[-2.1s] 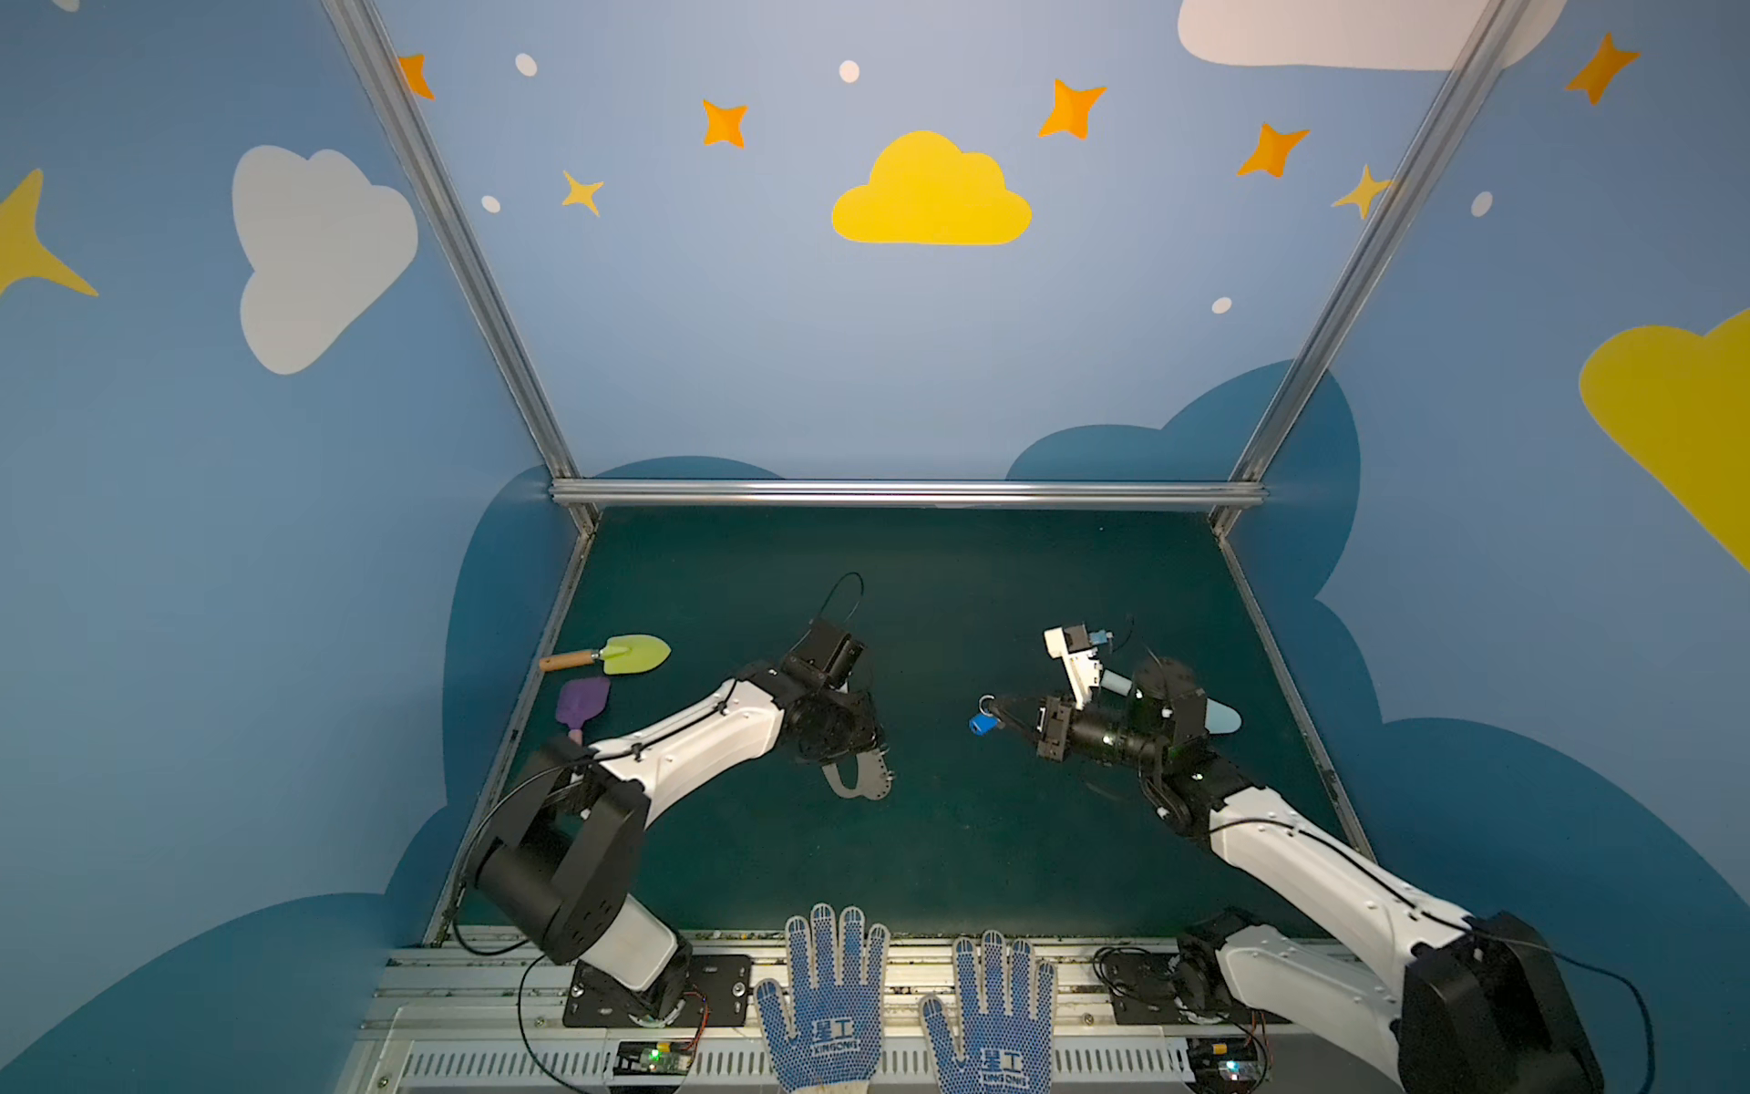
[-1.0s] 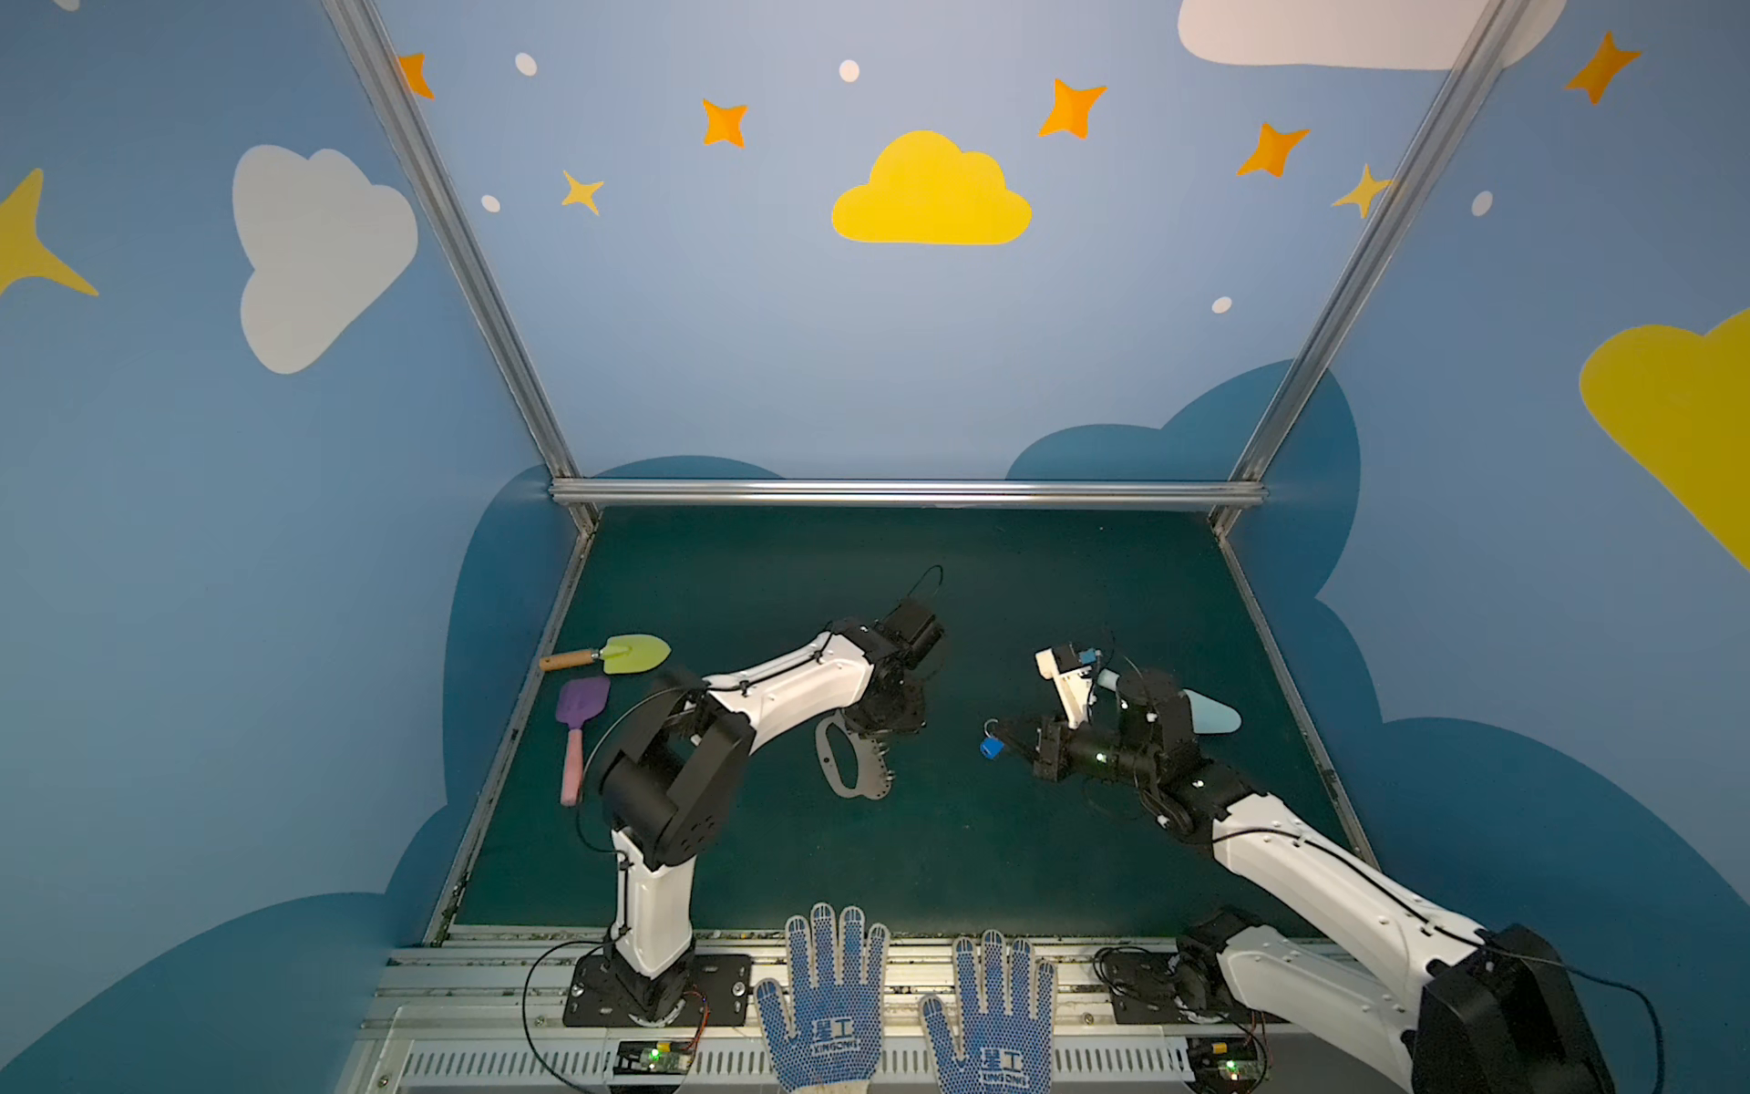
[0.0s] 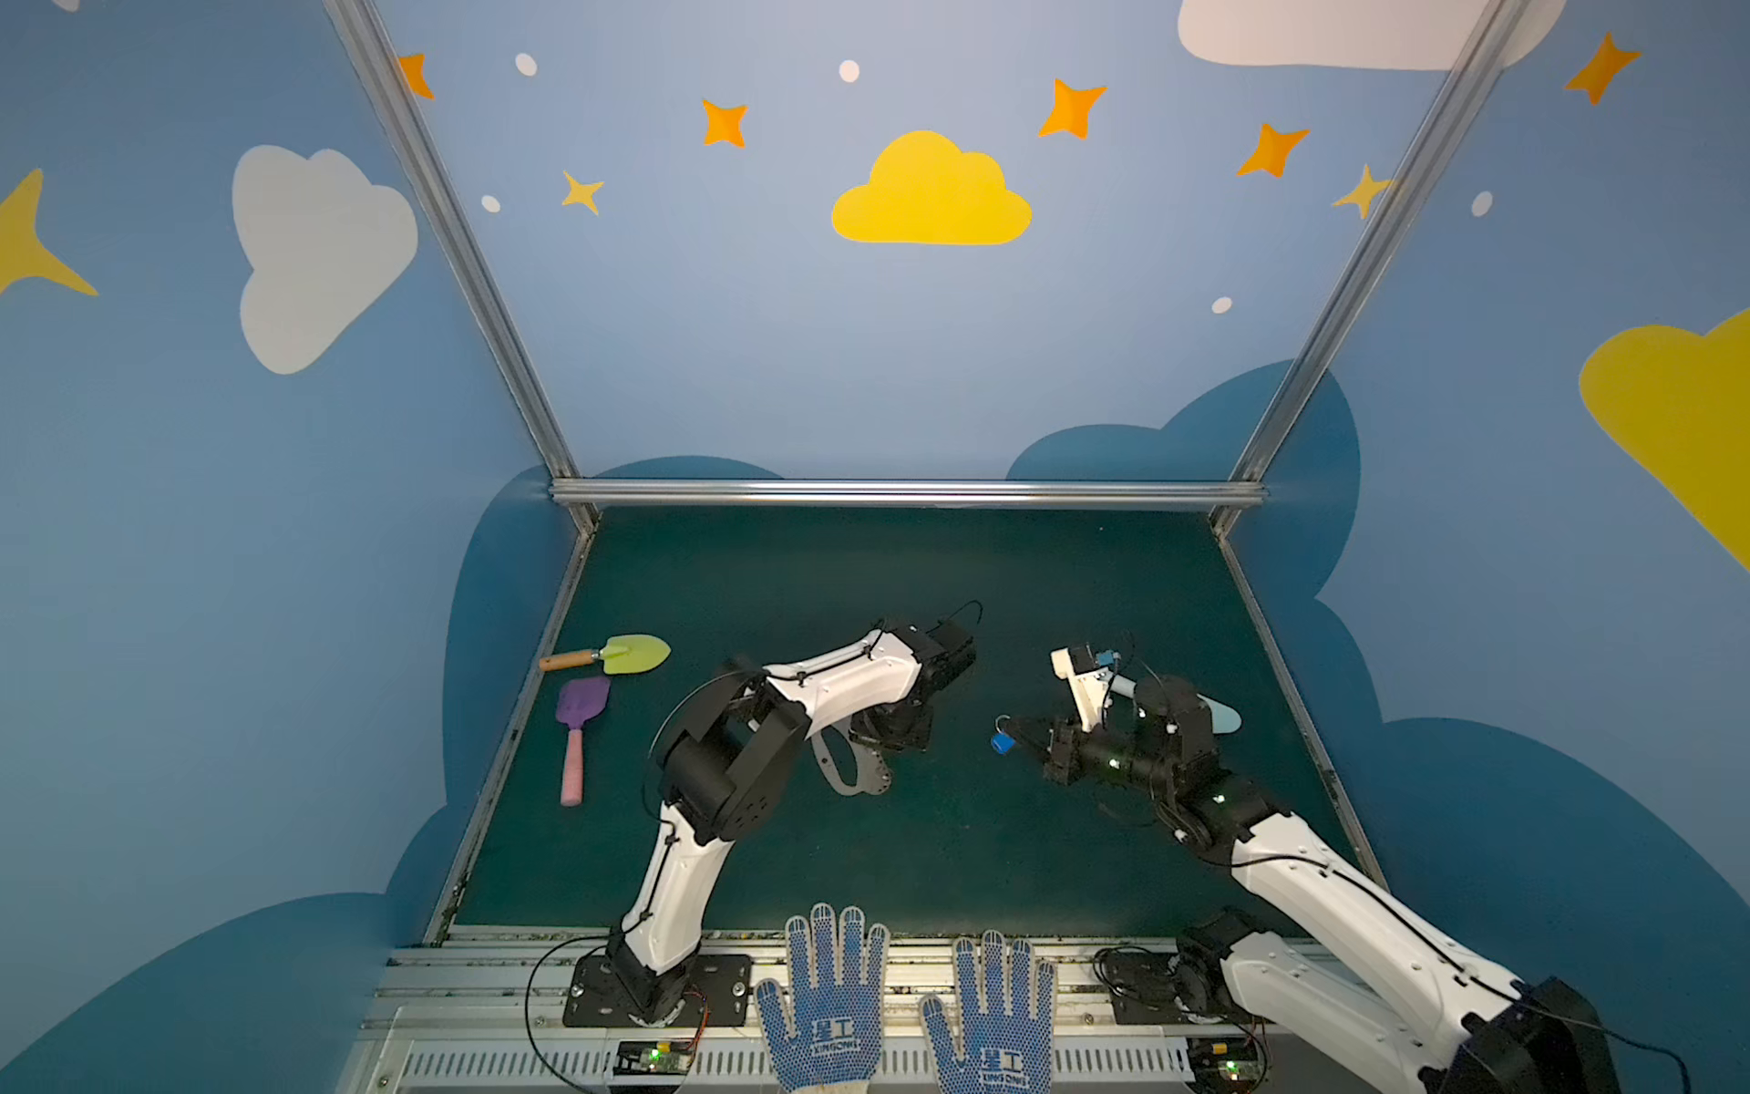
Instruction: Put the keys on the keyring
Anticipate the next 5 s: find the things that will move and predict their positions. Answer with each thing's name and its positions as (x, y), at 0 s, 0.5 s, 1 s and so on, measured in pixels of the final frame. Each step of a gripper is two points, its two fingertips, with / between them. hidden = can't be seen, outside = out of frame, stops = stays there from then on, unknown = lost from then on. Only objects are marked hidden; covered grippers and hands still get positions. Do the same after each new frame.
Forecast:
grey metal keyring holder: (853, 755) (853, 755) (853, 755) (853, 755) (853, 755) (851, 757) (883, 740) (895, 746) (890, 759) (886, 771) (883, 771)
left gripper: (880, 749)/(897, 744) (880, 749)/(897, 744) (883, 752)/(900, 747) (887, 756)/(901, 752) (889, 761)/(902, 759) (886, 763)/(900, 760) (910, 748)/(922, 743) (917, 758)/(928, 753) stops

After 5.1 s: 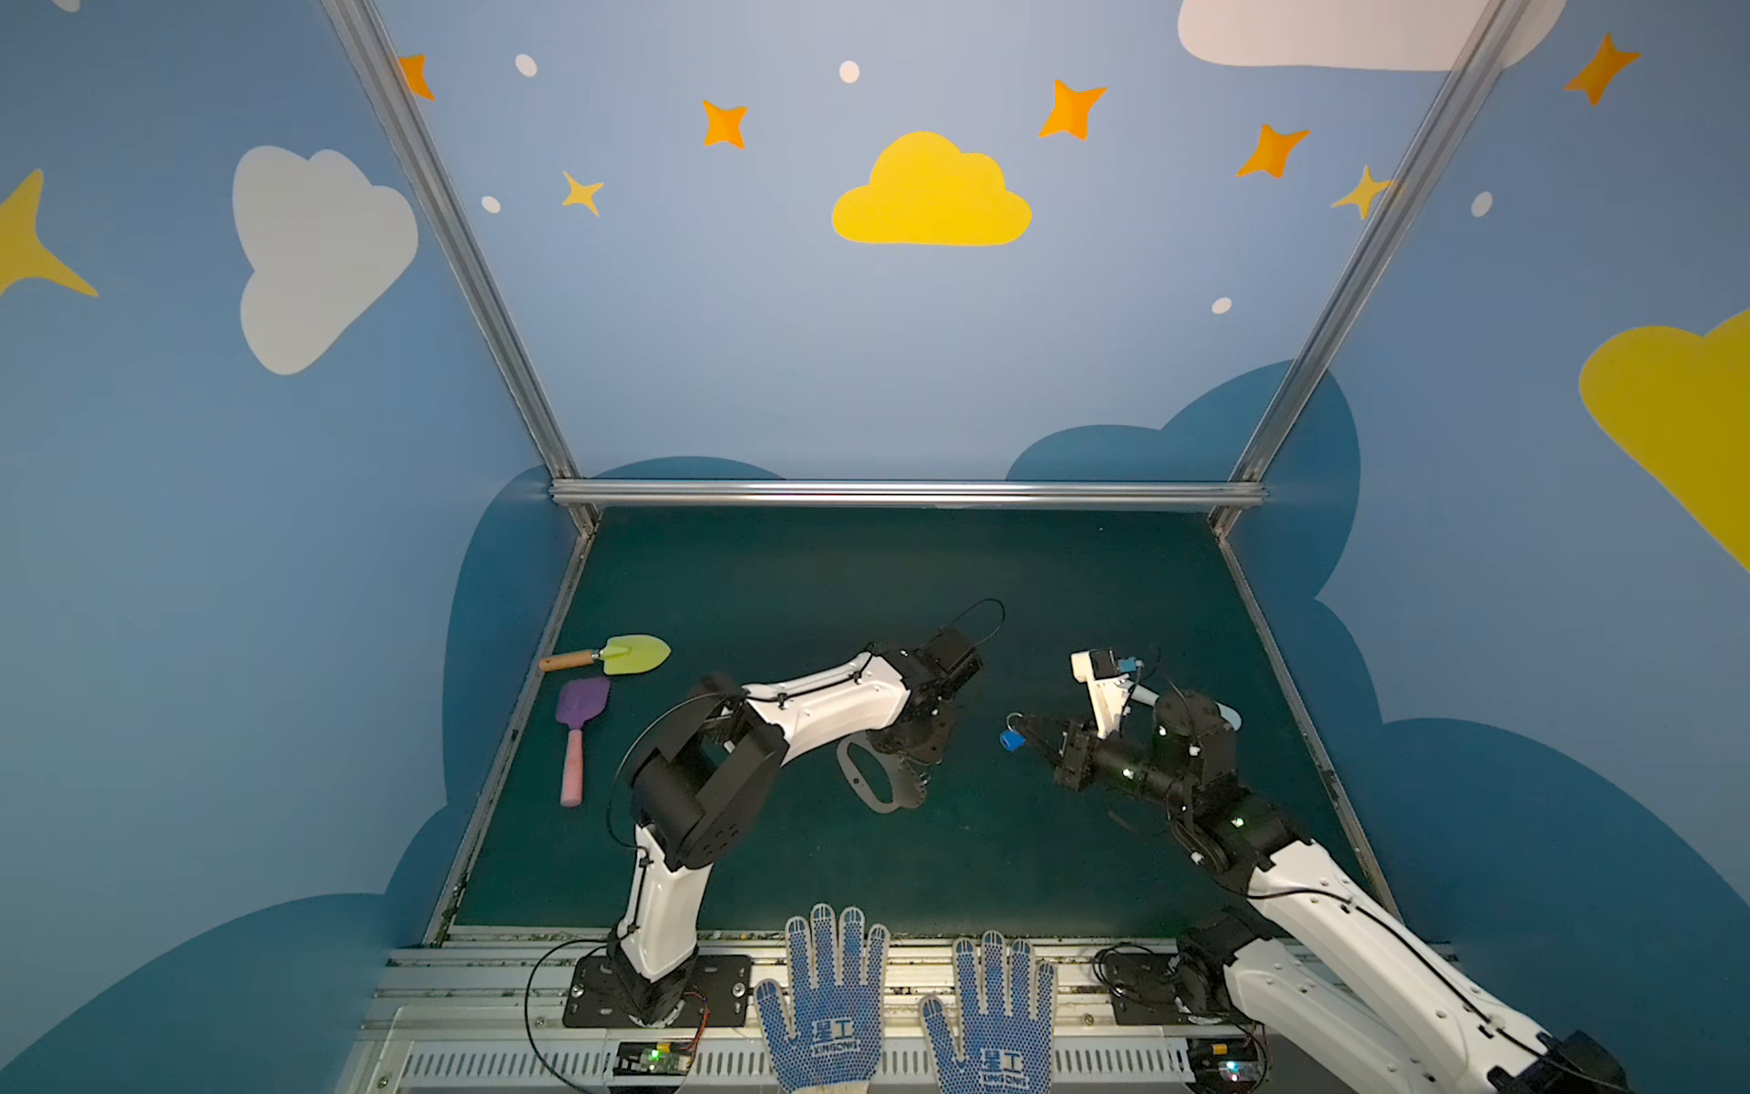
grey metal keyring holder: (883, 771) (883, 771) (893, 765) (910, 749) (909, 750) (916, 753) (919, 758) (918, 760) (917, 760) (925, 754) (946, 737)
left gripper: (913, 769)/(924, 763) (911, 769)/(922, 763) (917, 765)/(928, 759) (920, 763)/(930, 752) (914, 764)/(920, 750) (919, 767)/(929, 756) (930, 760)/(941, 753) (937, 756)/(948, 750) (939, 757)/(950, 751) (945, 749)/(956, 744) (960, 737)/(971, 730)

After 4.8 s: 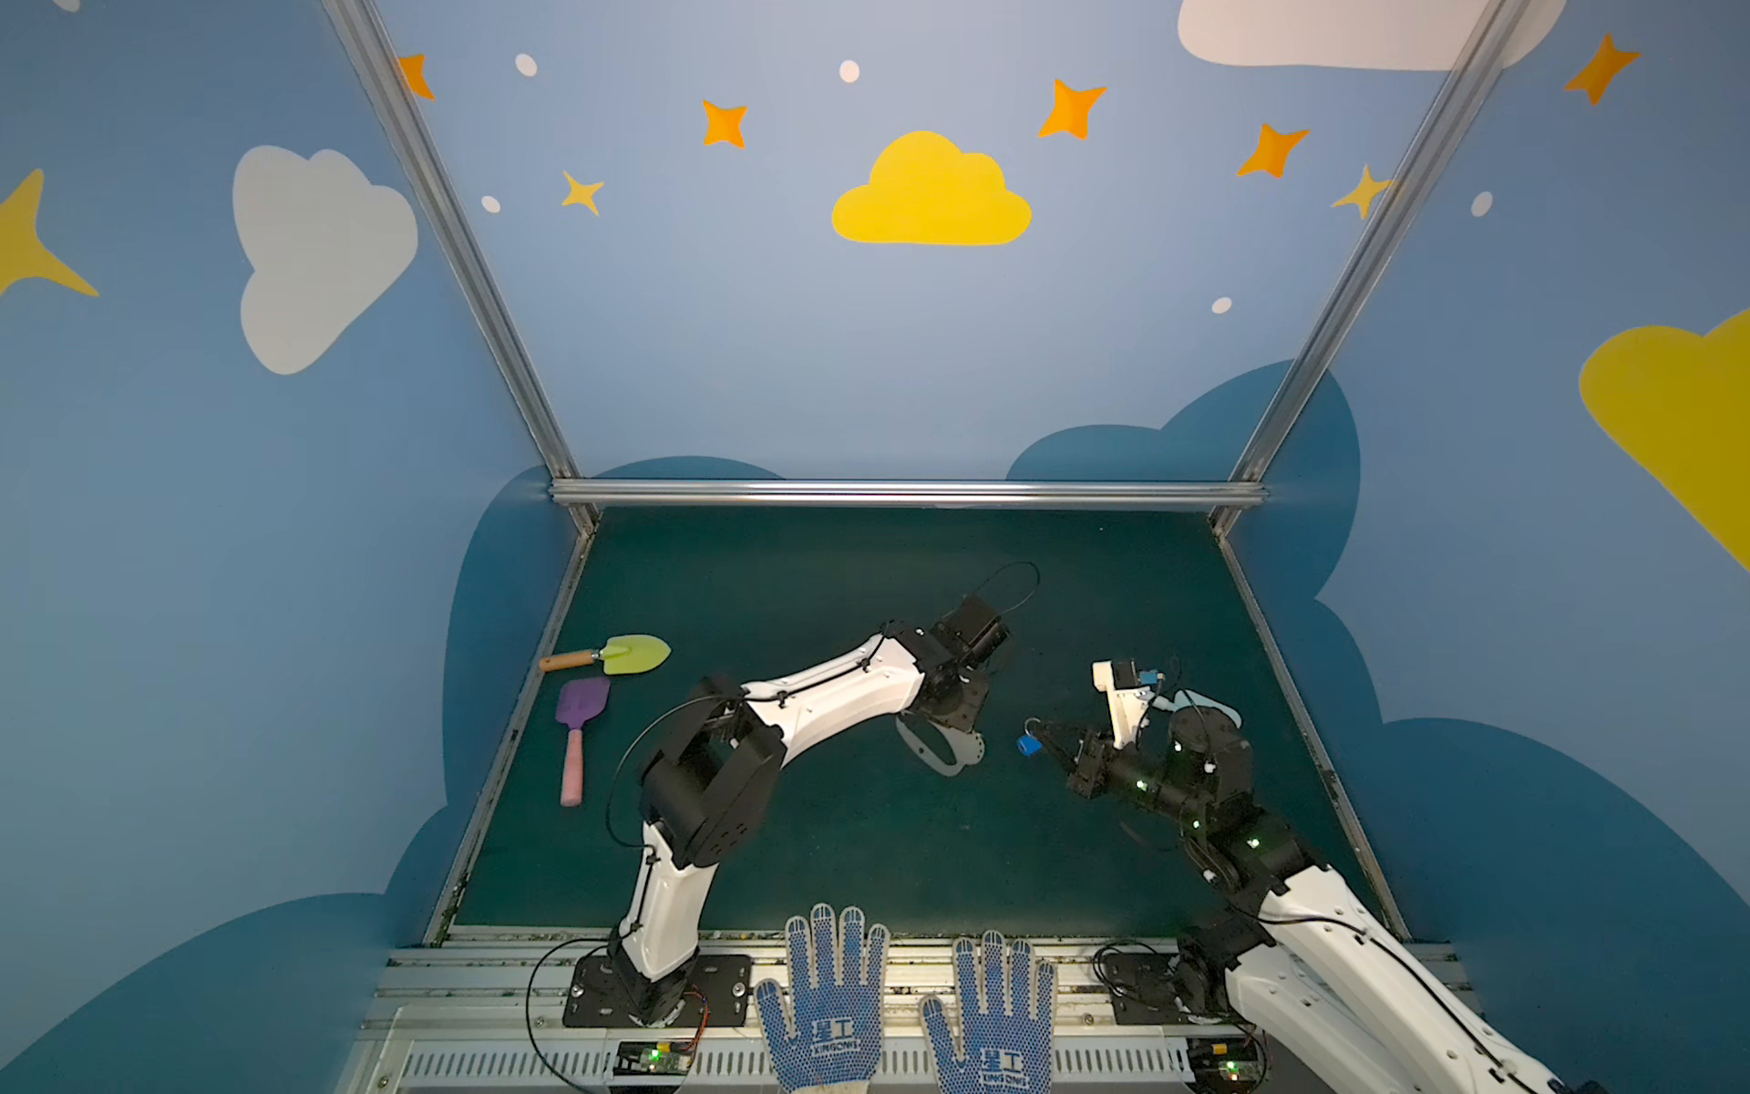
left gripper: (954, 730)/(965, 725) (968, 748)/(979, 738) (957, 763)/(970, 752) (956, 767)/(970, 758) (961, 766)/(974, 758) (963, 766)/(977, 758) (967, 767)/(981, 759) (968, 769)/(982, 760) (966, 773)/(980, 763) (963, 779)/(977, 768) (960, 786)/(974, 773)

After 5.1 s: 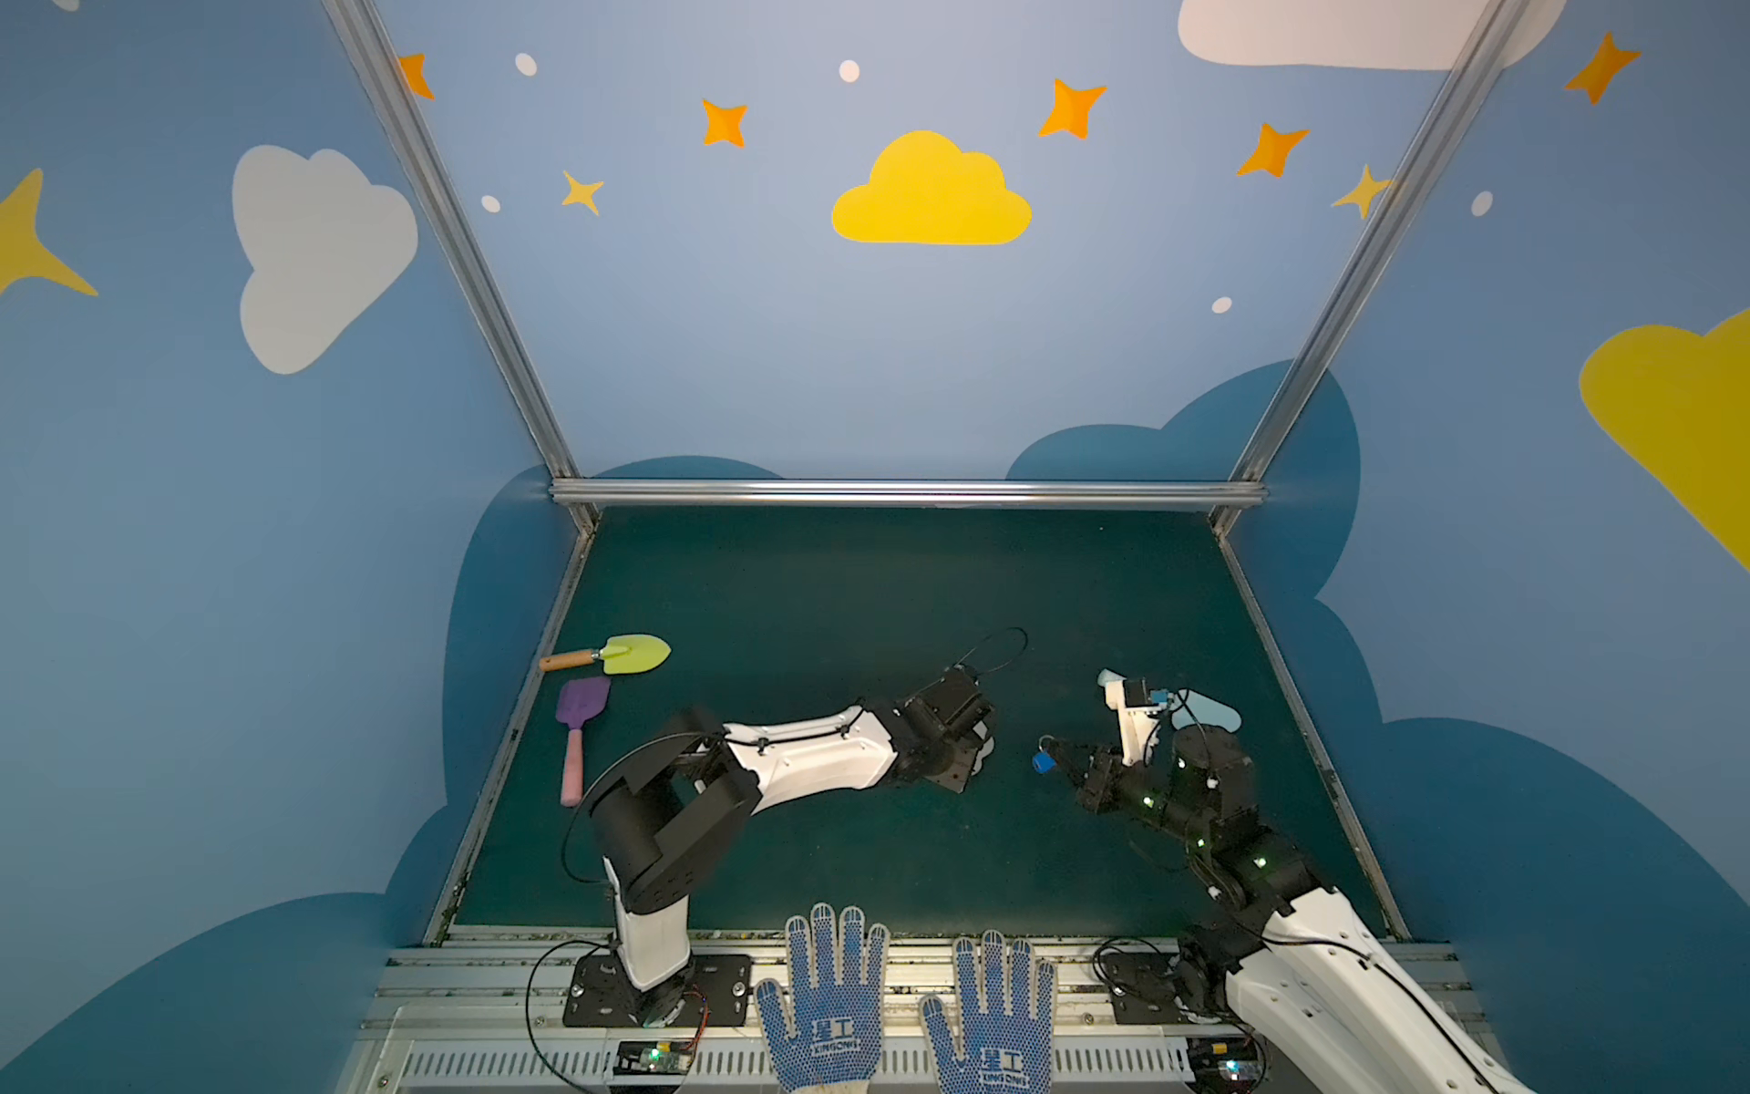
blue-headed key: (1045, 760) (1033, 767) (1018, 782) (998, 774) (995, 771) (995, 771) (991, 772) (976, 775) stops
left gripper: (960, 788)/(974, 774) (952, 787)/(966, 772) (927, 793)/(938, 776) (932, 786)/(944, 772) (933, 796)/(946, 777) stops
right gripper: (1050, 741)/(1050, 749) (1039, 748)/(1039, 756) (1018, 762)/(1018, 771) (998, 752)/(998, 760) (995, 749)/(995, 758) (995, 749)/(995, 758) (991, 750)/(991, 758) (976, 753)/(976, 761) stops

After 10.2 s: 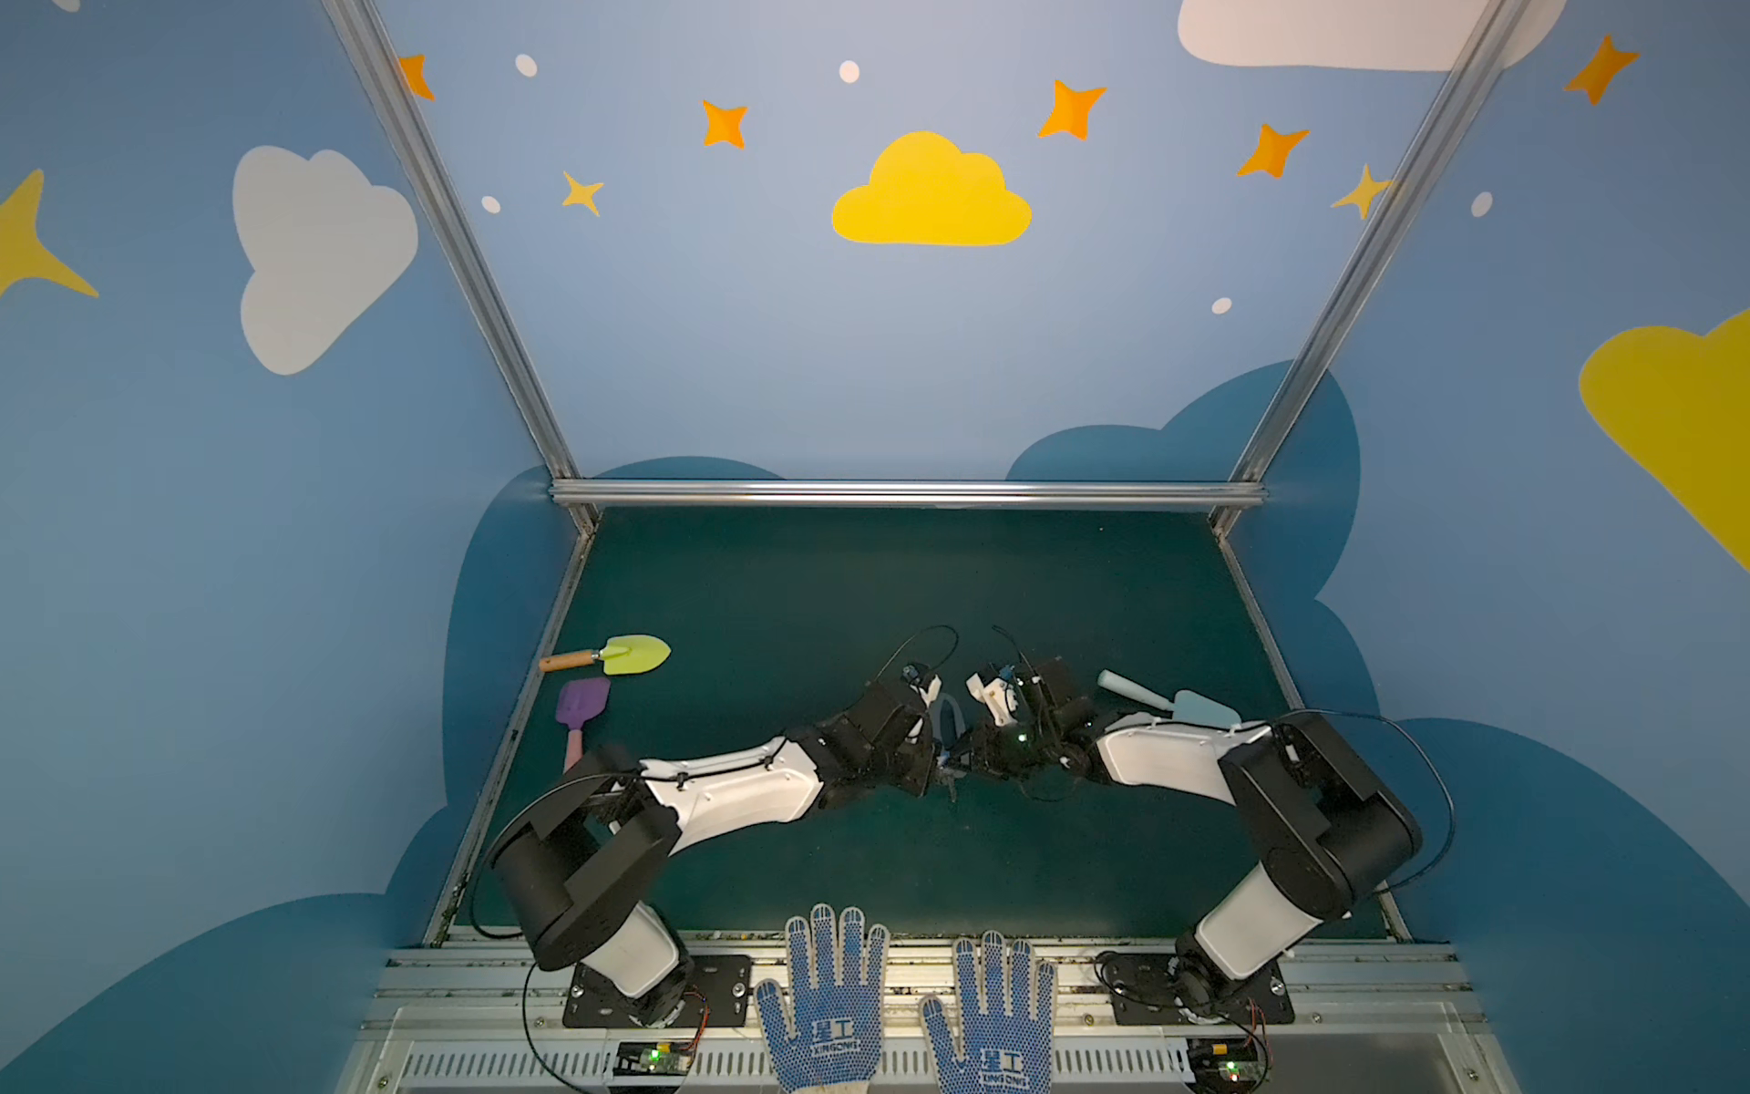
blue-headed key: (949, 769) (960, 730) (960, 723) (961, 724) (970, 723) (982, 726) (988, 726) (990, 725) hidden hidden hidden
left gripper: (930, 782)/(941, 766) (941, 744)/(946, 730) (942, 736)/(947, 725) (946, 736)/(951, 723) (947, 727)/(953, 713) (954, 723)/(960, 712) (958, 721)/(964, 711) stops
right gripper: (951, 755)/(954, 766) (982, 744)/(984, 755) (987, 720)/(990, 737) (967, 732)/(970, 748) (977, 717)/(979, 731) (978, 721)/(981, 734) (980, 720)/(983, 731) stops

